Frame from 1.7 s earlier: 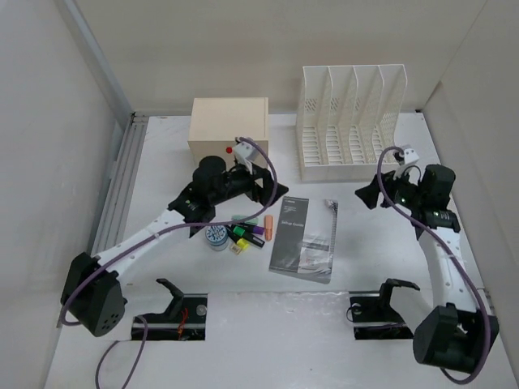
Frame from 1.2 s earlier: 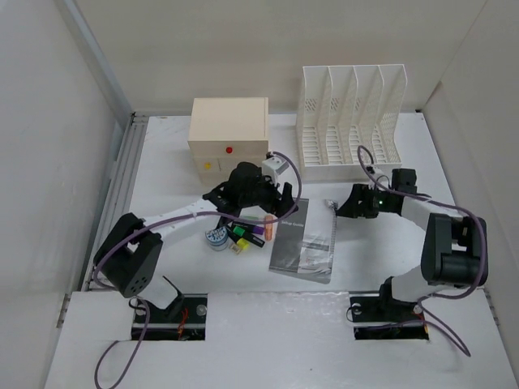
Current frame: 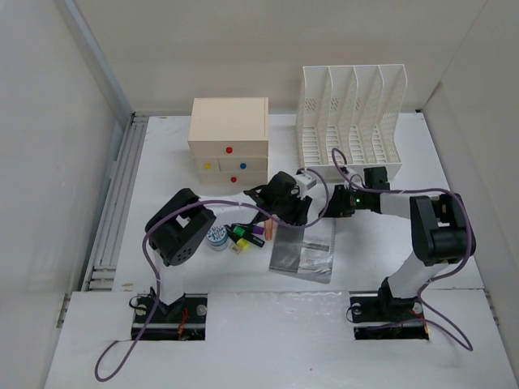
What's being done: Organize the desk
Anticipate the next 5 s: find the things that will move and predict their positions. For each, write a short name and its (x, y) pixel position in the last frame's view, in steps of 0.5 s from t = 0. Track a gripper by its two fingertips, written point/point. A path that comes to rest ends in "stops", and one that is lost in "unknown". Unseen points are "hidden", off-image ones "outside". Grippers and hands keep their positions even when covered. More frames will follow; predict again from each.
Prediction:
grey setup guide booklet: (303, 239) (318, 218) (335, 166) (351, 120) (352, 112) (346, 105) (342, 122) (349, 124) stops
robot's left gripper: (297, 215)/(306, 222) (296, 208)/(311, 220) (255, 150)/(279, 168) (233, 152)/(261, 167) (224, 154)/(254, 167) (223, 156)/(253, 167) (223, 156)/(253, 167) (222, 158)/(252, 168) (210, 169)/(241, 175) (205, 179)/(230, 178) (217, 173)/(235, 171)
robot's right gripper: (319, 215)/(320, 214) (330, 199)/(331, 198) (352, 141)/(354, 140) (368, 101)/(371, 100) (367, 97)/(371, 97) (355, 90)/(358, 89) (345, 113)/(348, 113) (348, 105)/(379, 101) (332, 147)/(359, 132) (331, 183)/(351, 162) (330, 184)/(351, 165)

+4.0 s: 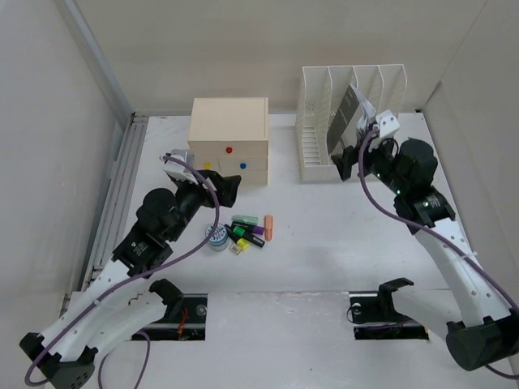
wide wooden drawer with red knob: (229, 146) (229, 146) (229, 146) (229, 146) (229, 146) (229, 146) (229, 146) (229, 146) (229, 151) (230, 157) (229, 160)
robot's left gripper: (209, 170)/(239, 176) (206, 180)/(230, 178) (216, 169)/(235, 167) (213, 153)/(228, 151) (221, 152)/(236, 151) (221, 151)/(234, 150) (224, 151)/(235, 150) (228, 150)/(234, 150) (229, 157)/(234, 156) (229, 171)/(234, 171) (228, 178)/(235, 177)
robot's right gripper: (332, 153)/(358, 139) (331, 183)/(351, 162) (330, 184)/(351, 165) stops

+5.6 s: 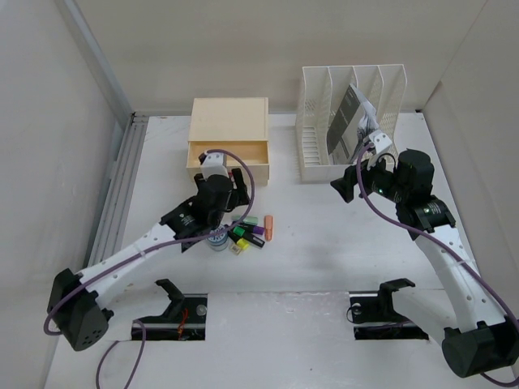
robot's left gripper: (222, 188)/(244, 186) (208, 206)/(235, 201) (203, 222)/(230, 213) (203, 215)/(233, 208) (204, 224)/(234, 218) (206, 232)/(235, 224) (204, 232)/(232, 223) (202, 235)/(229, 227) (205, 238)/(230, 230) (208, 238)/(227, 233) (205, 233)/(225, 226)

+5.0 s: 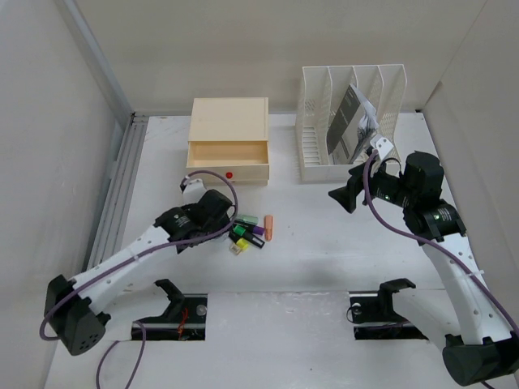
small blue jar: (217, 226) (215, 194) (239, 160) (240, 121) (244, 114) (250, 112) (253, 115) (254, 117) (255, 118) (256, 118) (260, 118)
robot's left gripper: (205, 231)/(224, 224) (204, 199)/(218, 190) (230, 166)/(238, 156) (232, 130)/(237, 117) (236, 124)/(240, 108) (244, 122)/(248, 106) (250, 128)/(253, 112) (250, 129)/(252, 113) (251, 129)/(253, 112) stops
robot's right gripper: (329, 191)/(347, 171) (322, 196)/(334, 173) (289, 172)/(300, 144) (259, 135)/(281, 114) (254, 135)/(276, 114) (244, 140)/(266, 119) (246, 129)/(271, 109) (246, 127)/(271, 109) (247, 126)/(268, 111) (249, 127)/(270, 111) (252, 129)/(273, 113)

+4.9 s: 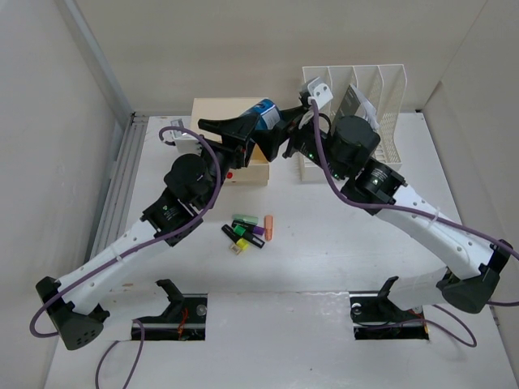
small blue jar: (259, 118) (261, 118) (271, 114) (250, 128) (245, 136) (246, 147) (248, 155) (247, 157) stops
robot's left gripper: (255, 131)/(256, 113) (252, 133)/(253, 109) (193, 149)/(196, 123) (151, 179)/(165, 155) (149, 187)/(164, 164) (148, 191)/(163, 168) (149, 192)/(164, 170) (149, 192)/(164, 170) (154, 189)/(166, 171) (222, 181)/(223, 180) (229, 180)/(231, 179)
robot's right gripper: (251, 128)/(272, 112) (253, 128)/(274, 113) (262, 120)/(283, 108) (236, 134)/(258, 125) (234, 137)/(258, 132) (236, 147)/(259, 142) (238, 154)/(260, 149) (229, 158)/(254, 151) (242, 149)/(242, 149) (305, 138)/(305, 138) (305, 156)/(305, 156)

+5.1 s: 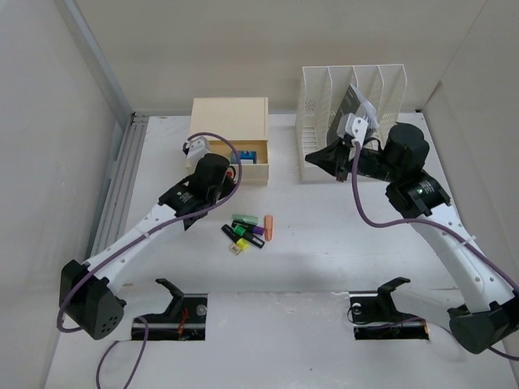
small blue jar: (244, 159) (242, 151) (242, 142) hidden hidden hidden hidden hidden hidden hidden hidden
wide wooden drawer with red knob: (228, 160) (227, 154) (228, 147) stops
robot's left gripper: (229, 180)/(231, 179) (229, 173)/(231, 172) (233, 151)/(234, 150) (235, 149)/(236, 148) (211, 170)/(227, 161) (202, 187)/(211, 179) (201, 177)/(208, 169) (205, 175)/(209, 169) (204, 170)/(208, 165) (204, 166)/(207, 163) (204, 171)/(206, 168)
robot's right gripper: (305, 157)/(305, 157) (303, 162)/(303, 162) (303, 164)/(303, 164) (305, 163)/(305, 163) (298, 178)/(305, 153) (299, 168)/(300, 166) stops

